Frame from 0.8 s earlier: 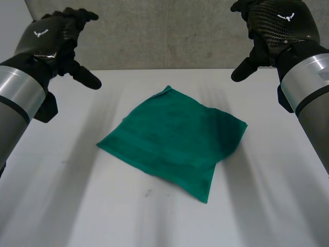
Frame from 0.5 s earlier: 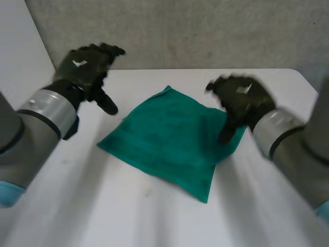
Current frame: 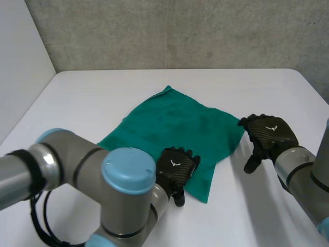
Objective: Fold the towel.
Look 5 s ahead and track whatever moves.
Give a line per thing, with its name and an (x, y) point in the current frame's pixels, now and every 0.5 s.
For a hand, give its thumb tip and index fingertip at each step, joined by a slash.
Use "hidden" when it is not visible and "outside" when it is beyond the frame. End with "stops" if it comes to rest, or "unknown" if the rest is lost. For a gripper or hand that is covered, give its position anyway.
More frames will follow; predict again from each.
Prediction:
green towel: (175, 140) (173, 125) (174, 116) (177, 112) (180, 109) (168, 80) (157, 89) (157, 126) (155, 133) (151, 136) (151, 136)
left robot hand: (180, 204)/(198, 160) (158, 116)/(168, 91) (131, 72)/(137, 57) (100, 69)/(103, 55) (69, 66)/(69, 52) outside (74, 103)/(73, 93) (71, 113)/(70, 102) (67, 144)/(69, 121) (68, 185)/(77, 140) (76, 187)/(86, 140)
right robot hand: (248, 170)/(239, 123) (254, 161)/(250, 116) (258, 137)/(256, 99) (261, 99)/(257, 74) (264, 60)/(258, 48) outside (214, 138)/(207, 129) (230, 151)/(224, 141) (245, 159)/(240, 149) (246, 154)/(241, 143) (248, 151)/(244, 140)

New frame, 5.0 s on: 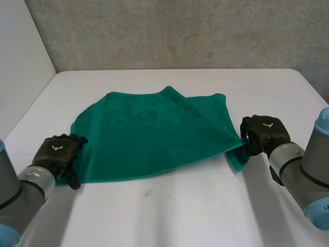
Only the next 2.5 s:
green towel: (151, 136) (152, 135) (153, 134) (155, 131) (162, 124) (169, 143)
left robot hand: (76, 187)/(86, 140) (79, 179)/(85, 146) (82, 171)/(83, 151) (81, 161)/(82, 149) (71, 147)/(75, 137) (65, 155)/(70, 144)
right robot hand: (248, 151)/(244, 140) (249, 153)/(244, 141) (249, 154)/(244, 143) (249, 155)/(244, 143) (259, 144)/(253, 131) (271, 156)/(258, 142)

